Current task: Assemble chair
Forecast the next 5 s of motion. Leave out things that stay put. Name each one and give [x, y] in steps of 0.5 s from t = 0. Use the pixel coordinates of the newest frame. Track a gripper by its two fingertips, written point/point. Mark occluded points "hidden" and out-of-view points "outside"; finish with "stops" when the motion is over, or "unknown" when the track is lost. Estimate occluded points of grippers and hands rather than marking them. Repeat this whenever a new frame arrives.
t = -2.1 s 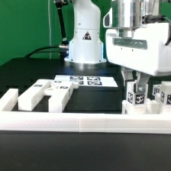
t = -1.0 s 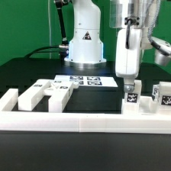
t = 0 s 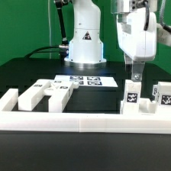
white chair seat: [146, 106] [146, 106] [146, 106] [146, 106] [146, 106] [146, 106] [146, 106] [146, 106] [145, 108] [145, 108] [141, 108]
gripper: [130, 73]/[136, 80] [129, 75]/[135, 82] [127, 74]/[136, 82] [121, 75]/[144, 82] [118, 76]/[147, 81] [118, 79]/[149, 80] [115, 82]/[145, 82] [112, 93]/[142, 94] [110, 103]/[139, 105] [109, 106]/[137, 108] [112, 108]/[129, 109]

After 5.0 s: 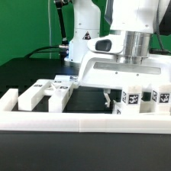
white chair leg: [131, 98] [131, 98] [128, 98] [127, 97] [127, 97] [127, 97] [127, 97] [126, 97] [121, 98] [113, 100] [104, 103]
white chair seat: [141, 108] [141, 107] [139, 105] [141, 106] [141, 106] [141, 106] [139, 106] [136, 106] [132, 103] [126, 98] [121, 93]
gripper: [112, 108]/[129, 109] [113, 107]/[127, 109] [110, 83]/[122, 84] [110, 81]/[121, 81] [106, 87]/[134, 89] [105, 101]/[134, 103] [102, 109]/[130, 112] [108, 110]/[123, 112] [104, 103]/[119, 104] [102, 85]/[117, 86] [102, 79]/[117, 80]

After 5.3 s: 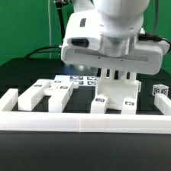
gripper: [101, 76]/[114, 77] [94, 77]/[120, 81] [84, 75]/[115, 77] [81, 76]/[112, 78] [63, 78]/[95, 79] [55, 80]/[87, 82] [38, 84]/[66, 87] [37, 87]/[65, 89] [41, 91]/[69, 93] [45, 93]/[73, 95] [44, 99]/[71, 101]

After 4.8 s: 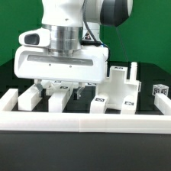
white chair backrest: [49, 94] [49, 94] [49, 94] [47, 93] [45, 93] [46, 90] [47, 78] [52, 65] [58, 61] [78, 54] [97, 48]
gripper: [45, 96]/[72, 99] [43, 101]/[71, 104] [42, 101]/[69, 104] [43, 102]/[70, 104] [50, 102]/[62, 103] [50, 102]/[62, 103] [51, 87]/[64, 88] [58, 72]/[71, 72] [60, 74]/[72, 75] [81, 60]/[94, 60] [104, 55]/[118, 55]

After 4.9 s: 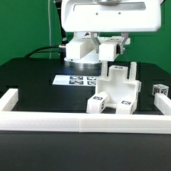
white chair leg: [98, 103] [98, 103] [98, 103] [98, 103] [98, 103] [98, 103] [98, 103] [98, 103] [98, 103] [97, 102] [94, 103]
white chair seat: [117, 90] [117, 90] [117, 90] [117, 90] [117, 90] [117, 90] [117, 89] [117, 89] [117, 89] [116, 89] [113, 89]
white chair backrest: [97, 47] [101, 49] [108, 50] [113, 51] [118, 52] [119, 53] [119, 54] [120, 55] [120, 56] [119, 60] [115, 66]
gripper: [104, 53]/[117, 53] [105, 55]/[118, 56] [113, 56]/[126, 57] [120, 56]/[133, 57] [123, 57]/[137, 58] [124, 59]/[137, 60] [124, 60]/[138, 60] [124, 60]/[138, 61] [126, 61]/[139, 62] [124, 66]/[137, 67] [121, 73]/[134, 75]

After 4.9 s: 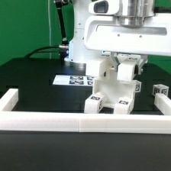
white chair leg: [95, 103] [90, 104] [89, 104] stops
white chair seat: [114, 89] [110, 90] [108, 90] stops
white chair backrest: [117, 65] [112, 71] [109, 73] stops
gripper: [121, 72]/[134, 74] [116, 79]/[129, 80] [116, 80]/[129, 82] [107, 79]/[136, 82] [109, 65]/[139, 68] [128, 45]/[157, 46] [145, 53]/outside [149, 55]/outside [154, 64]/outside [153, 71]/outside [152, 79]/outside

